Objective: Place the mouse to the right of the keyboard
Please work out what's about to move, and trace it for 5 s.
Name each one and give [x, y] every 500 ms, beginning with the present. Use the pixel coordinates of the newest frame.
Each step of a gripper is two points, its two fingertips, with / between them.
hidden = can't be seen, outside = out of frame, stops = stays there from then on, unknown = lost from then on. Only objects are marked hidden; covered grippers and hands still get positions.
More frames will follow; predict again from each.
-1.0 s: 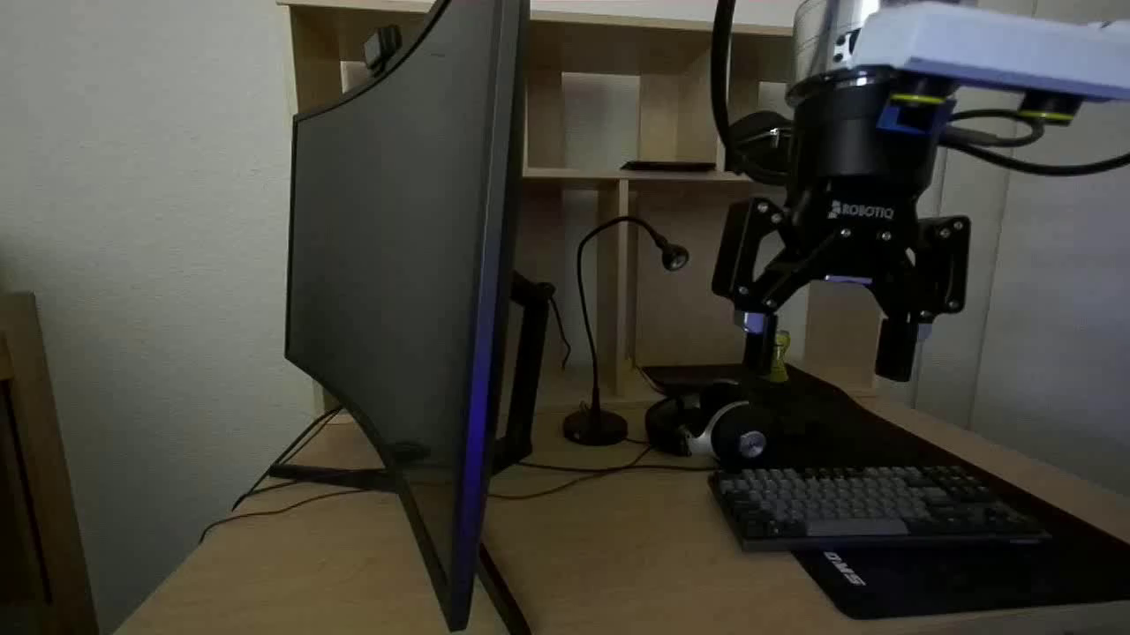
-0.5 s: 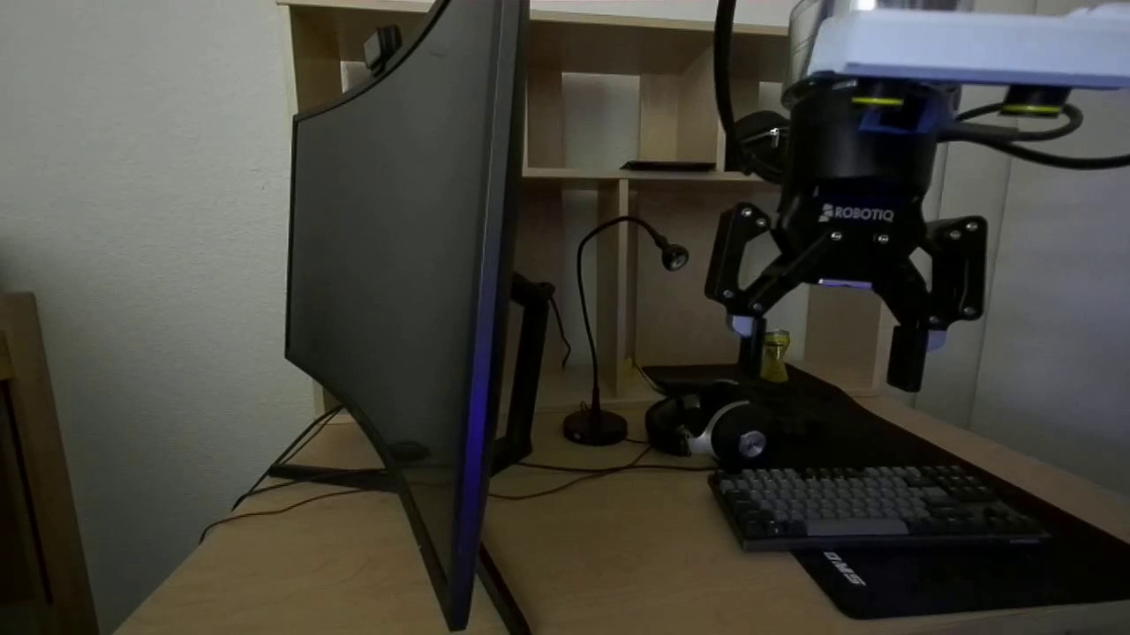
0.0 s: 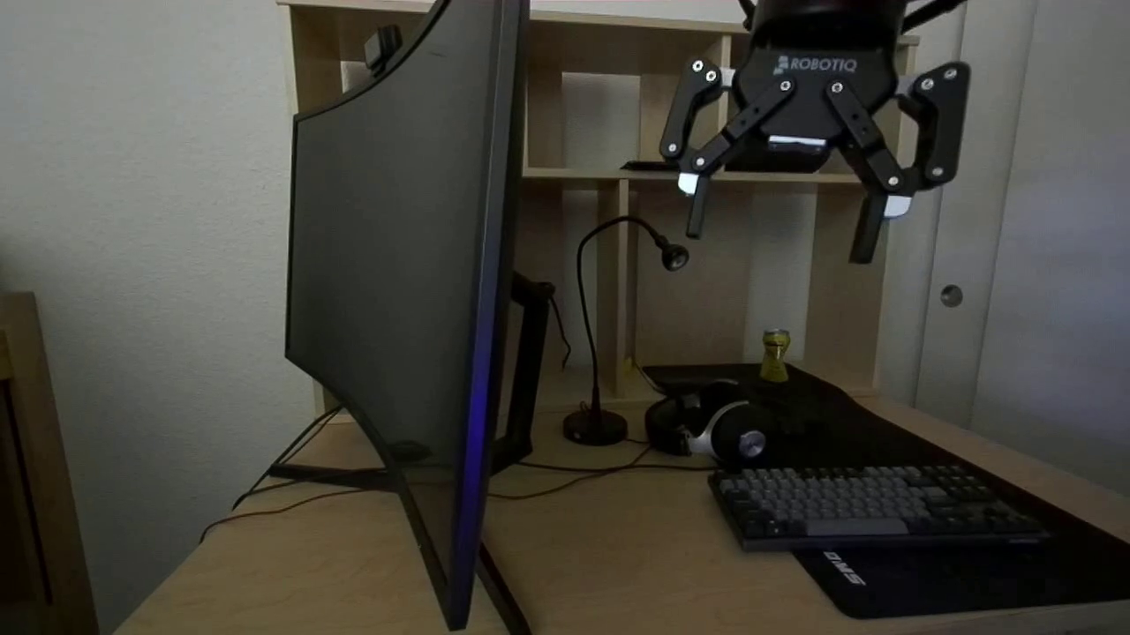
gripper: [846, 259]/[699, 236] [920, 277]/[786, 264] [1055, 244]/[930, 226] [994, 268]/[900, 253] [914, 244]/[856, 235] [917, 264]/[855, 254] [940, 278]/[879, 271] [913, 333]/[851, 329] [875, 365]/[819, 359] [836, 397]/[788, 387] [830, 406]/[786, 394]

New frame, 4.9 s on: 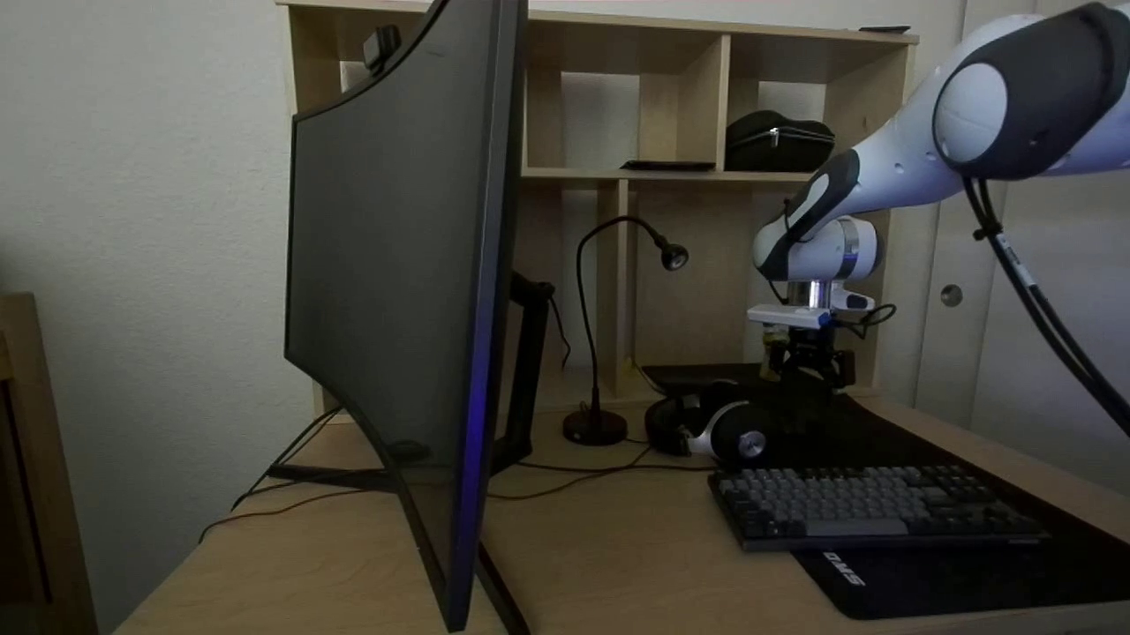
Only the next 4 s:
black wired mouse: [793, 423] [793, 423] [793, 423] [793, 423] [816, 409] [901, 381] [934, 393] [1001, 444] [1051, 482]
gripper: [830, 407]/[787, 395] [827, 420]/[785, 406] [821, 430]/[783, 413] [815, 433]/[784, 419] [828, 415]/[797, 402] [940, 390]/[895, 381] [956, 403]/[909, 396] [1068, 484]/[1018, 480] [1074, 483]/[1027, 483]

